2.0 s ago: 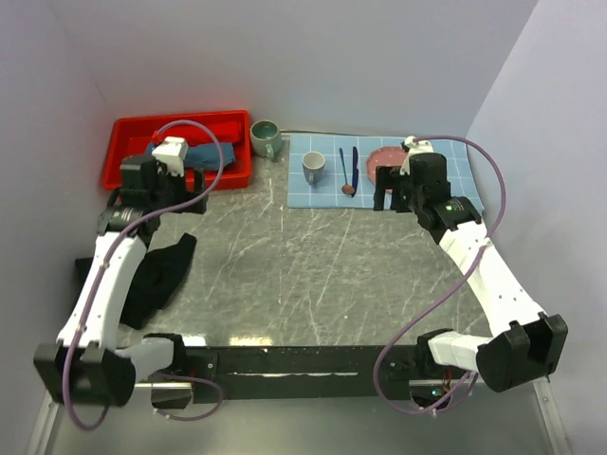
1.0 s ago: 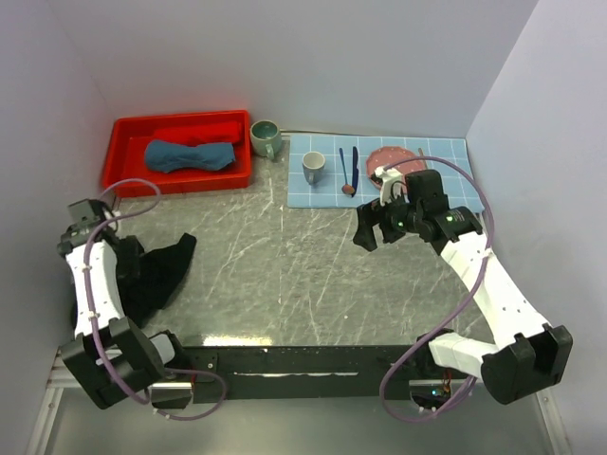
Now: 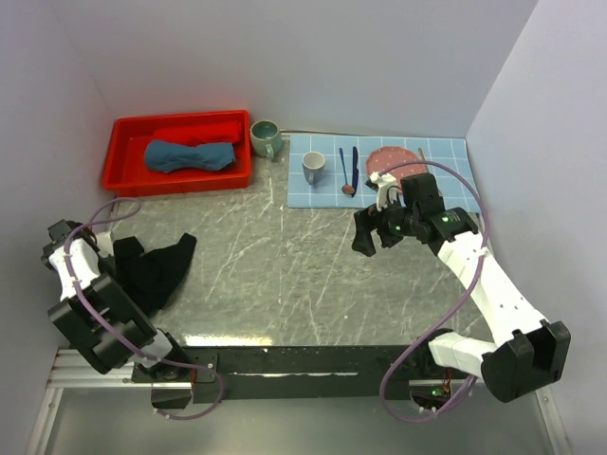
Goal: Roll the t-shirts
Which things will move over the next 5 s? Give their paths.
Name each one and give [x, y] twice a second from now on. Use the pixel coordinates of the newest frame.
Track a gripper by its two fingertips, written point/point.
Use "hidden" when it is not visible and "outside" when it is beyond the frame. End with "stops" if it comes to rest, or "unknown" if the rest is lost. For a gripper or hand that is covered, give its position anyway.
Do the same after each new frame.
black t-shirt: [140, 275] [153, 268] [173, 256] [174, 256] [174, 256] [174, 256] [174, 256] [186, 255] [222, 253] [249, 252] [252, 254]
robot's left gripper: [114, 300]/[114, 300] [128, 198]/[128, 198] [275, 179]/[276, 180] [156, 223]/[186, 227] [124, 239]/[158, 232] [117, 238]/[151, 228] [105, 240]/[138, 228] [103, 240]/[136, 229] [125, 226]/[154, 223] [147, 229]/[172, 228] [167, 215]/[189, 213]
robot's right gripper: [353, 246]/[376, 232] [352, 247]/[376, 233] [357, 245]/[381, 230] [290, 220]/[309, 200] [218, 225]/[237, 210] [202, 219]/[222, 209] [201, 219]/[211, 215] [208, 218]/[208, 218] [296, 204]/[296, 204] [346, 273]/[361, 268] [311, 217]/[327, 213]

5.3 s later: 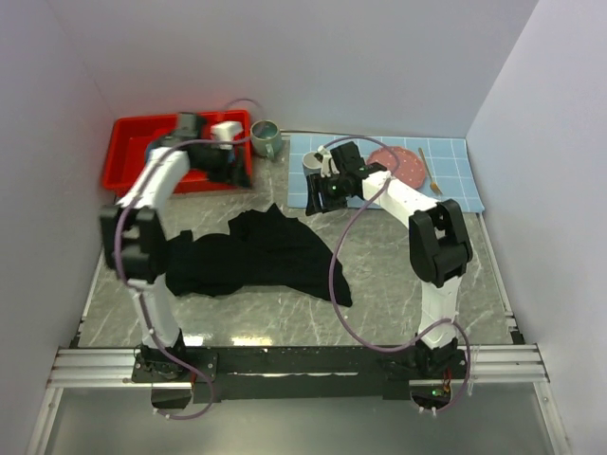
black t-shirt: [254, 255] [254, 255] [256, 252] [254, 251] [252, 252] [252, 252] [253, 255] [294, 248] stops
robot's left gripper: [233, 184]/[251, 187] [268, 208]/[278, 210] [276, 195]/[276, 195] [261, 179]/[261, 179] [264, 196]/[264, 196] [264, 193]/[264, 193] [247, 187]/[262, 191] [247, 176]/[262, 180] [248, 178]/[263, 181] [251, 186]/[265, 190] [245, 196]/[260, 201]
robot's right gripper: [307, 213]/[322, 211] [319, 205]/[336, 203] [321, 208]/[338, 206] [313, 206]/[325, 204] [289, 213]/[298, 207] [267, 209]/[268, 208] [318, 234]/[318, 234] [390, 210]/[390, 210] [382, 277]/[383, 275] [398, 252]/[410, 255] [402, 231]/[411, 239]

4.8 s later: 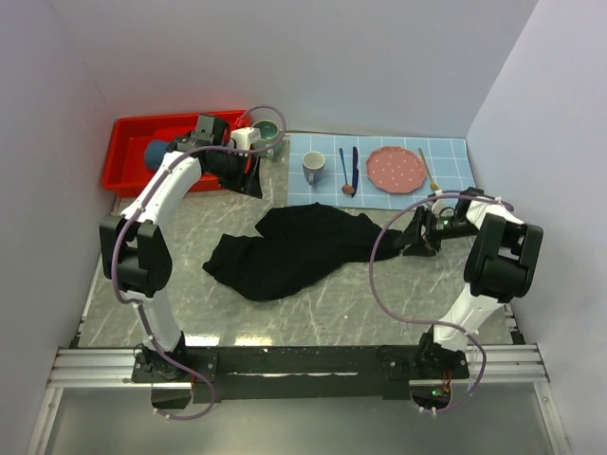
black t-shirt: [298, 250] [298, 250] [298, 250] [298, 250] [298, 250] [298, 250] [301, 248] [302, 248] [302, 248] [302, 236] [300, 171]
robot's left gripper: [248, 192]/[262, 196] [240, 201]/[255, 206] [240, 202]/[255, 207] [238, 202]/[253, 207] [229, 198]/[245, 202] [217, 198]/[233, 201] [214, 216]/[232, 218] [215, 233]/[231, 234] [224, 234]/[232, 235] [212, 213]/[212, 213] [141, 106]/[141, 106]
robot's right gripper: [394, 244]/[403, 253] [403, 225]/[413, 230] [394, 231]/[406, 233] [395, 233]/[407, 234] [398, 234]/[406, 233] [399, 234]/[399, 234] [411, 187]/[411, 187] [415, 196]/[415, 196] [412, 198]/[412, 198] [431, 181]/[431, 181] [469, 96]/[469, 96]

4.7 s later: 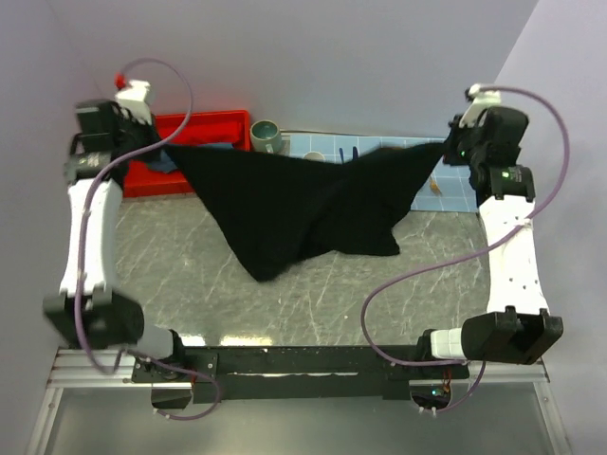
black t-shirt: [303, 198] [296, 147] [285, 158] [296, 217] [302, 264] [300, 286] [301, 282] [302, 257] [302, 250] [302, 250] [302, 257]
robot's left gripper: [166, 144]/[166, 144] [114, 87]/[114, 87] outside outside [116, 107]/[116, 107] [196, 192]/[196, 192] [193, 169]/[193, 169] [192, 144]/[192, 144] [192, 141]/[192, 141] [190, 143]/[190, 143] [190, 152]/[190, 152]
robot's right gripper: [446, 144]/[446, 144] [502, 66]/[502, 66] [594, 51]/[594, 51] outside [536, 56]/[536, 56] [392, 193]/[392, 193] [402, 146]/[402, 146] [407, 131]/[407, 131] [410, 134]/[410, 134] [415, 135]/[415, 135] [419, 155]/[419, 155]

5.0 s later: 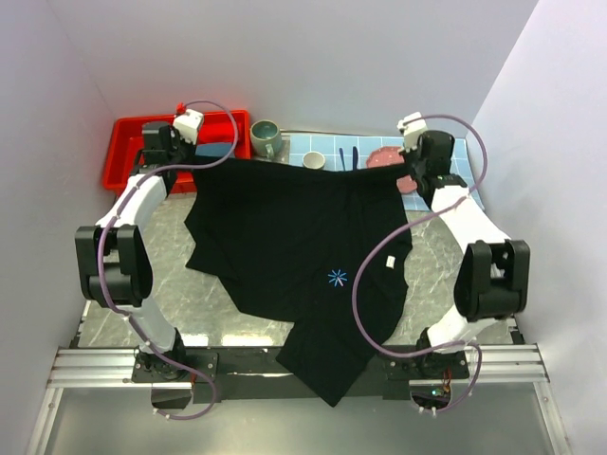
black t-shirt: [302, 258] [302, 263] [303, 270] [303, 273] stops
robot's left gripper: [190, 154]/[190, 154] [185, 155]/[185, 155] [190, 173]/[190, 173] [190, 179]/[190, 179] [188, 175]/[188, 175] [187, 196]/[187, 196] [175, 200]/[185, 210] [177, 180]/[194, 182] [188, 191]/[205, 190] [196, 194]/[212, 195] [198, 194]/[215, 195]
robot's right gripper: [419, 161]/[419, 161] [418, 187]/[418, 187] [417, 211]/[417, 211] [411, 234]/[411, 234] [406, 239]/[406, 239] [400, 249]/[400, 249] [394, 249]/[405, 242] [393, 213]/[409, 209] [392, 210]/[407, 207] [398, 207]/[402, 206] [400, 213]/[401, 212]

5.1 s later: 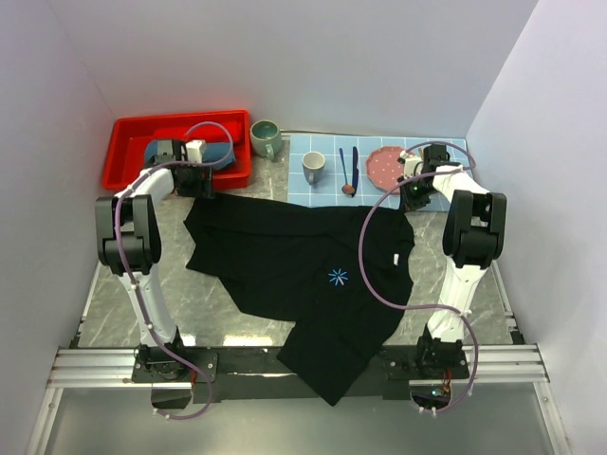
robot's left gripper: [197, 194]/[215, 195] [196, 197]/[213, 199] [196, 198]/[212, 202] [202, 197]/[214, 202] [189, 186]/[211, 193] [220, 215]/[220, 215] [220, 247]/[220, 247] [209, 263]/[209, 263] [176, 185]/[192, 183] [186, 194]/[199, 193] [192, 201]/[199, 201]

